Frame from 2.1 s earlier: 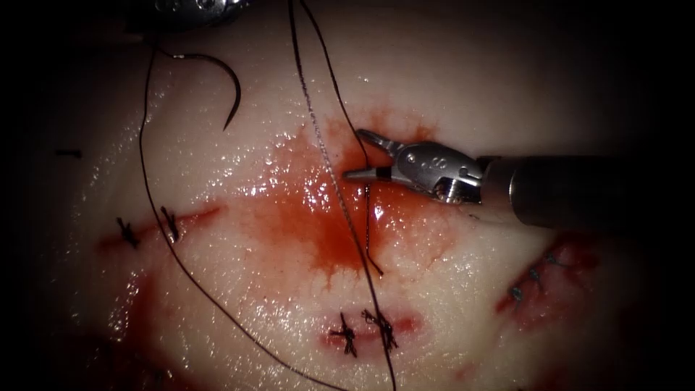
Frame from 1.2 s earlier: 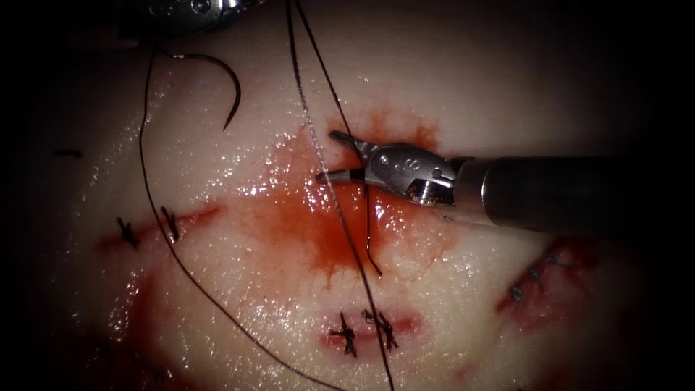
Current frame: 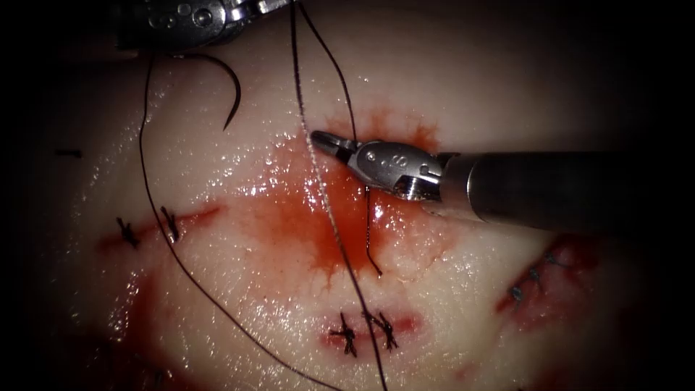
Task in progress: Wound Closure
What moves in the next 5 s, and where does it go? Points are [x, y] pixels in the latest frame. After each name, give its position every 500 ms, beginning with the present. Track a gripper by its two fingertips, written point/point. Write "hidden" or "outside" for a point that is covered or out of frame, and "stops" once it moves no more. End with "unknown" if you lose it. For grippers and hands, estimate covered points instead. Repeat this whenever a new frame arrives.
long black suture thread: [261, 223] [265, 229] [318, 242] [333, 244] [341, 251] [333, 265] [321, 272] [324, 268] [333, 271] stops
left gripper: [309, 0]/[312, 0] [344, 27]/[347, 41] [480, 146]/[481, 162] [548, 273]/[546, 284] [546, 342]/[540, 350] [522, 367]/[501, 386] [488, 252]/[448, 354] [448, 232]/[427, 329] [477, 287]/[453, 369] [466, 290]/[444, 361] [422, 251]/[410, 314]
right gripper: [313, 135]/[312, 142] [399, 99]/[379, 144] [516, 74]/[501, 123] [551, 58]/[538, 105] [547, 57]/[534, 104] [538, 55]/[525, 101] [527, 62]/[513, 107] [529, 66]/[518, 113] [527, 67]/[516, 115] [522, 78]/[512, 126] [515, 92]/[507, 141]

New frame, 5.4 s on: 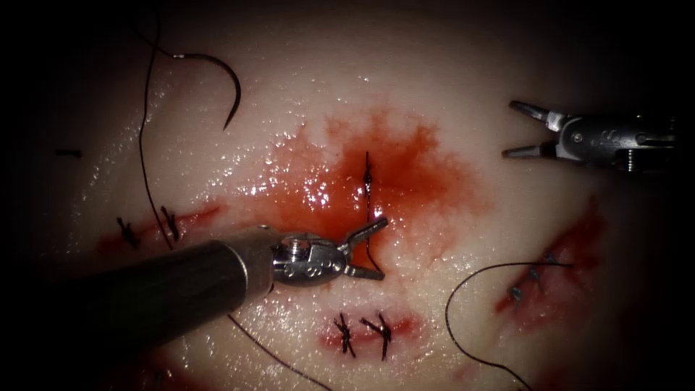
short black suture tail: [370, 240] [370, 240] [362, 240] [352, 231] [354, 232] [356, 232] [357, 233] [325, 230] [244, 222] [163, 214] [113, 206]
left gripper: [387, 220]/[382, 276] [392, 239]/[384, 286] [388, 251]/[388, 258] [367, 230]/[367, 240] [369, 226]/[369, 237] [370, 223]/[370, 234] [373, 221]/[373, 233] [341, 219]/[342, 231] [258, 212]/[261, 223] [175, 204]/[179, 215] [128, 193]/[135, 208]
right gripper: [510, 103]/[503, 153] [503, 105]/[495, 155] [501, 108]/[493, 157] [437, 167]/[444, 215] [392, 171]/[401, 217] [348, 176]/[357, 219] [317, 177]/[328, 220] [324, 177]/[335, 221] [357, 179]/[364, 224] [391, 181]/[393, 227] [393, 183]/[394, 231]

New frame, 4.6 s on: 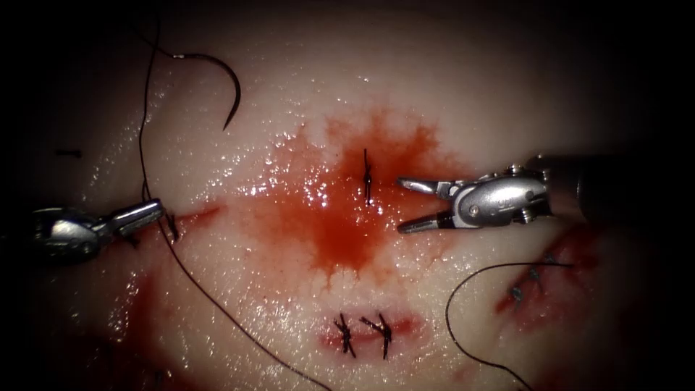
curved suture needle: [220, 80] [220, 80] [220, 80] [220, 80] [220, 80] [220, 80] [220, 80] [220, 83] [278, 93] [335, 104] [392, 114]
long black suture thread: [335, 272] [335, 272] [335, 272] [335, 272] [335, 272] [335, 272] [335, 272] [335, 272] [340, 260] [345, 248] [350, 236]
short black suture tail: [147, 213] [108, 204] [82, 194] stops
left gripper: [159, 202]/[163, 213] [122, 192]/[131, 210] [97, 187]/[112, 217] [126, 168]/[150, 229] [155, 150]/[188, 240] [217, 79]/[260, 122] [216, 80]/[253, 111] [228, 96]/[255, 125] [279, 115]/[300, 139] [330, 135]/[344, 153] [381, 155]/[389, 167]
right gripper: [397, 181]/[399, 228] [392, 183]/[394, 231] [389, 187]/[391, 235] [421, 161]/[419, 211] [453, 135]/[447, 187] [453, 141]/[448, 194] [455, 143]/[448, 195] [448, 150]/[443, 201] [456, 141]/[445, 189] [463, 133]/[447, 178] [470, 124]/[450, 166]

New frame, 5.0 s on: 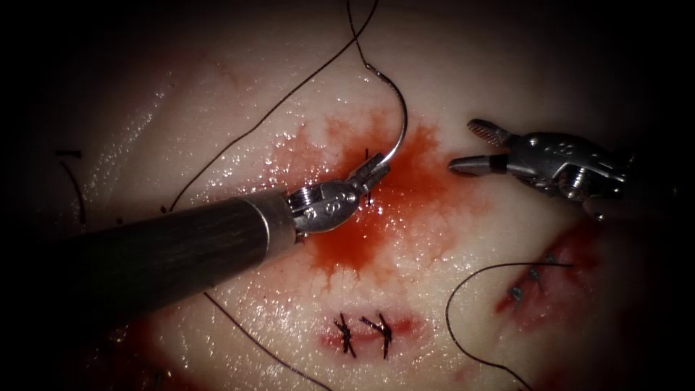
curved suture needle: [392, 114] [409, 128] [427, 141] [428, 142] [430, 148] [451, 151] [478, 154] [474, 189] [459, 171] [426, 160] [412, 154]
long black suture thread: [350, 236] [354, 234] [358, 232] [358, 234] [361, 235] [364, 237] [367, 239] [367, 251] [365, 253] [356, 256] [352, 256]
left gripper: [381, 155]/[389, 167] [395, 167]/[403, 180] [409, 179]/[418, 192] [407, 177]/[417, 191] [400, 167]/[414, 195] [397, 157]/[419, 210] [395, 147]/[426, 227] [413, 188]/[415, 200] [395, 189]/[396, 195] [393, 205]/[393, 212] [392, 210]/[392, 216]
right gripper: [470, 124]/[450, 166] [453, 108]/[427, 150] [435, 92]/[405, 135] [431, 91]/[400, 134] [431, 98]/[417, 115] [443, 99]/[436, 113] [458, 99]/[456, 115] [452, 144]/[452, 164] [442, 129]/[440, 148] [405, 118]/[403, 137] [392, 115]/[389, 132]

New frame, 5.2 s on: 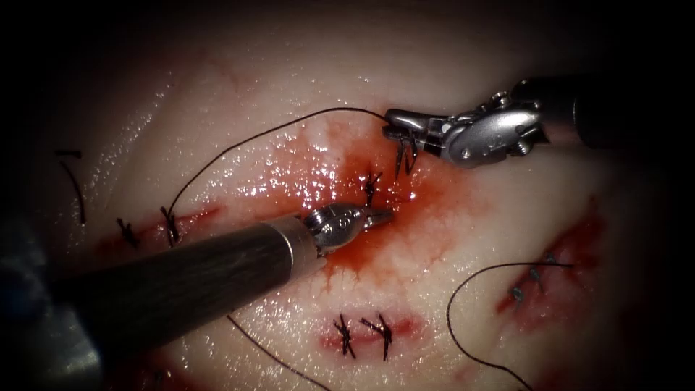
curved suture needle: [406, 152] [401, 149] [397, 153] [394, 174] [390, 195] [384, 202] [387, 201] [389, 205] stops
long black suture thread: [351, 256] [350, 254] [349, 256] [347, 262] [346, 267] [344, 269] stops
left gripper: [391, 212]/[391, 218] [390, 214]/[390, 220] [388, 215]/[388, 222] [381, 213]/[381, 220] [375, 211]/[375, 218] stops
right gripper: [387, 113]/[383, 130] [382, 111]/[380, 127] [381, 115]/[378, 130] [378, 137]/[374, 153] [374, 159]/[371, 175] [368, 169]/[365, 186] [372, 170]/[370, 188] [375, 173]/[372, 191] [375, 173]/[372, 191] [376, 173]/[372, 190] [380, 168]/[375, 186]

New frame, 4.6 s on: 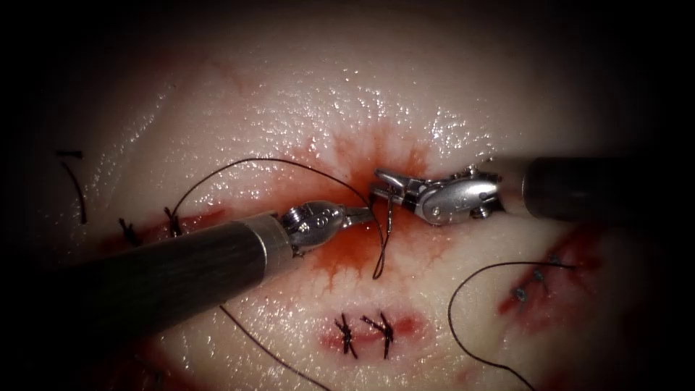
curved suture needle: [388, 212] [391, 206] [390, 205] [388, 213] [388, 210] [387, 201] [380, 196] [386, 196] stops
right gripper: [376, 173]/[372, 190] [381, 167]/[376, 185] [378, 164]/[371, 180] [377, 172]/[371, 186] [377, 169]/[371, 183] [376, 164]/[371, 179] [379, 161]/[376, 179] [403, 158]/[402, 188] [427, 155]/[428, 197] [434, 160]/[431, 204] [404, 157]/[400, 200]

